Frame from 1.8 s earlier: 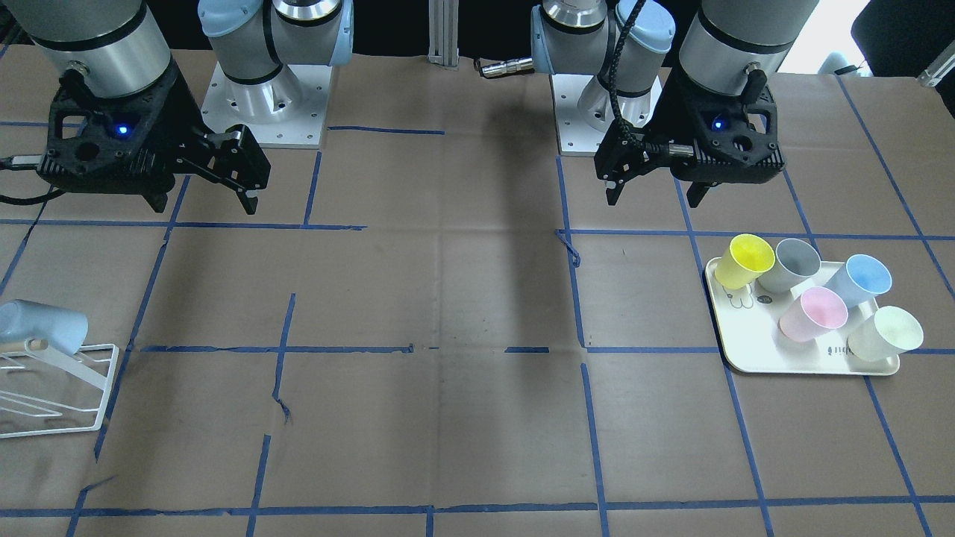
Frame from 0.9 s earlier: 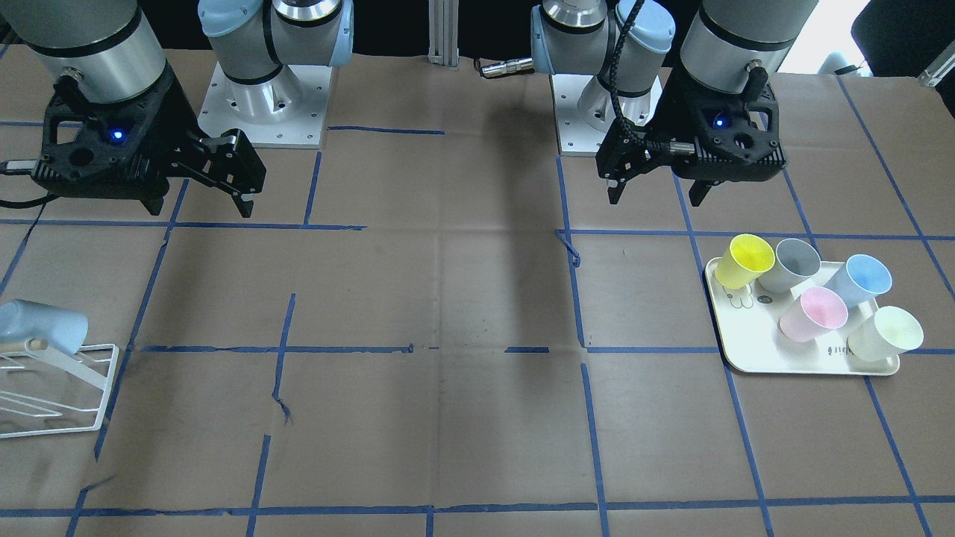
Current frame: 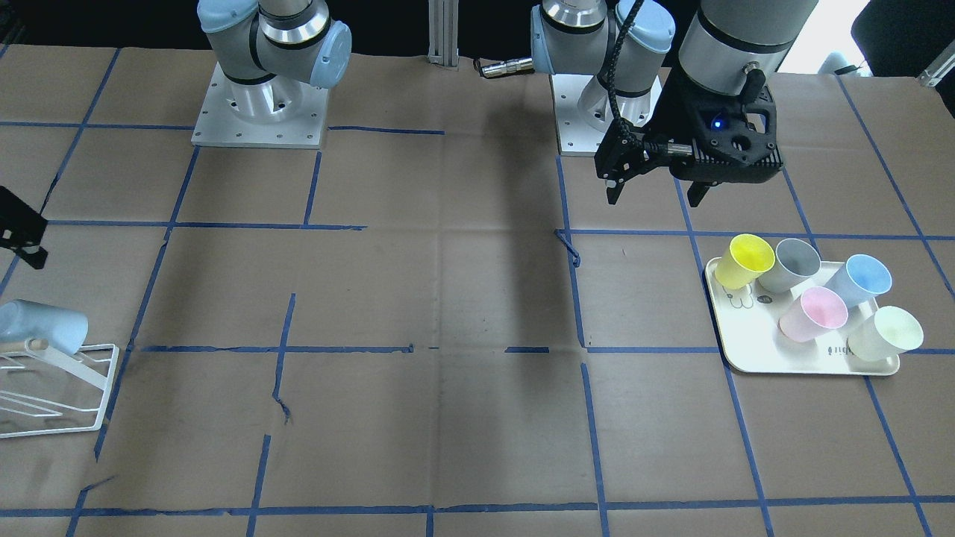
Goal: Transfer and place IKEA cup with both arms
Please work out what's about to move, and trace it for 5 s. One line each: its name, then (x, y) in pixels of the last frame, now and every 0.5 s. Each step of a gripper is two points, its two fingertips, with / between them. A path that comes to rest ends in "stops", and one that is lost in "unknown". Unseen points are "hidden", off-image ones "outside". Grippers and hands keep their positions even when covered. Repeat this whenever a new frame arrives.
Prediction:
light blue cup: (42, 325) (42, 325) (42, 325) (42, 325) (42, 325) (42, 325) (40, 325) (38, 324) (35, 324) (27, 299) (15, 261)
robot's right gripper: (43, 259)/outside outside (17, 293)/outside (45, 305)/outside (59, 309)/outside (65, 311)/outside (65, 314)/(3, 322) (57, 315)/(7, 322) (47, 312)/outside (33, 296)/outside (8, 249)/outside

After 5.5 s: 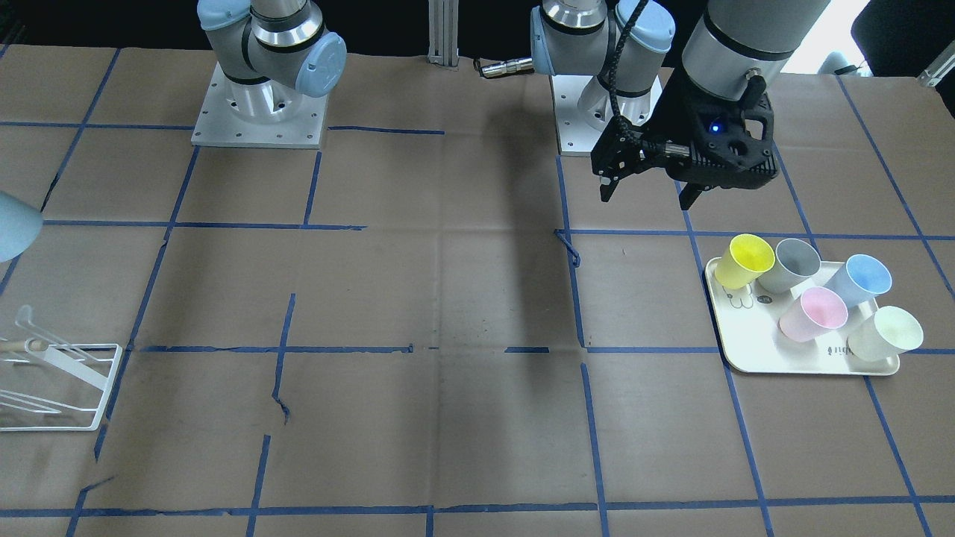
light blue cup: (4, 227) (147, 213) (290, 199) (422, 178) (469, 168) (487, 163) (504, 158) (507, 157) (511, 155) (515, 152) (532, 157)
robot's left gripper: (679, 204)/(609, 196) (685, 181)/(633, 161) (642, 171)/(617, 133) (588, 173)/(580, 125) (525, 160)/(519, 100) (530, 164)/(519, 109) (528, 160)/(516, 115) (518, 142)/(513, 124) (517, 131)/(516, 130) (518, 131)/(517, 129) (528, 132)/(527, 131)
robot's right gripper: outside (116, 167)/(86, 188) (268, 171)/(258, 201) (403, 160)/(399, 191) (483, 132)/(478, 167) (487, 130)/(482, 165) (486, 131)/(481, 166) (486, 132)/(481, 166) (485, 133)/(480, 168) (469, 130)/(464, 177) (414, 152)/(416, 196)

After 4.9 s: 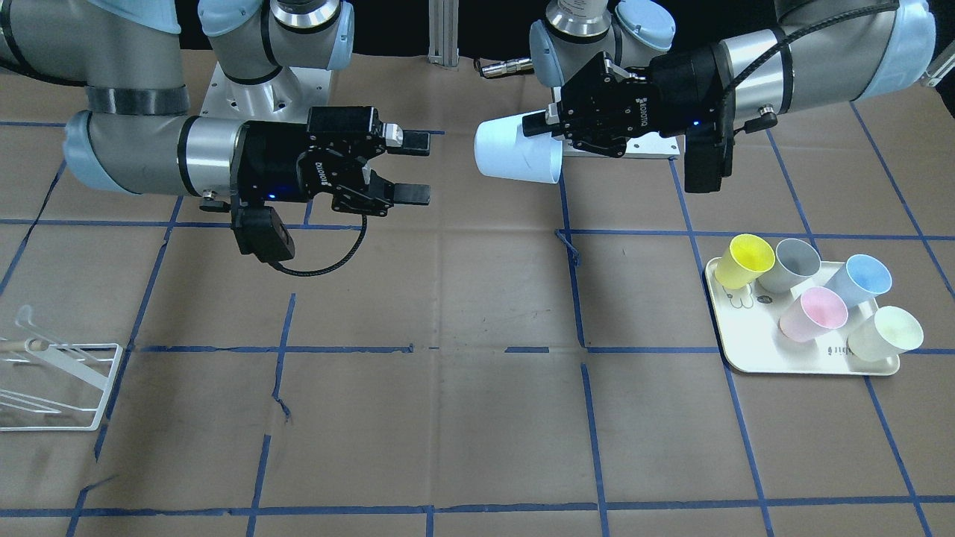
light blue cup: (519, 149) (589, 194) (658, 238) (724, 281) (755, 306) (767, 317) stops
robot's left gripper: (524, 131)/(523, 130) (572, 166)/(571, 165) (642, 222)/(640, 221) (703, 276)/(702, 276) (738, 309)/(737, 309) (752, 322)/(750, 322) (747, 324)/(746, 324) (748, 322)/(746, 323) (756, 323)/(738, 326) (779, 305)/(732, 312) (777, 261)/(720, 268)
robot's right gripper: (426, 147)/(426, 192) (381, 171)/(364, 212) (333, 203)/(280, 227) (261, 208)/(187, 211) (234, 209)/(155, 201) (260, 212)/(180, 208) (258, 216)/(178, 213) (245, 217)/(166, 212) stops

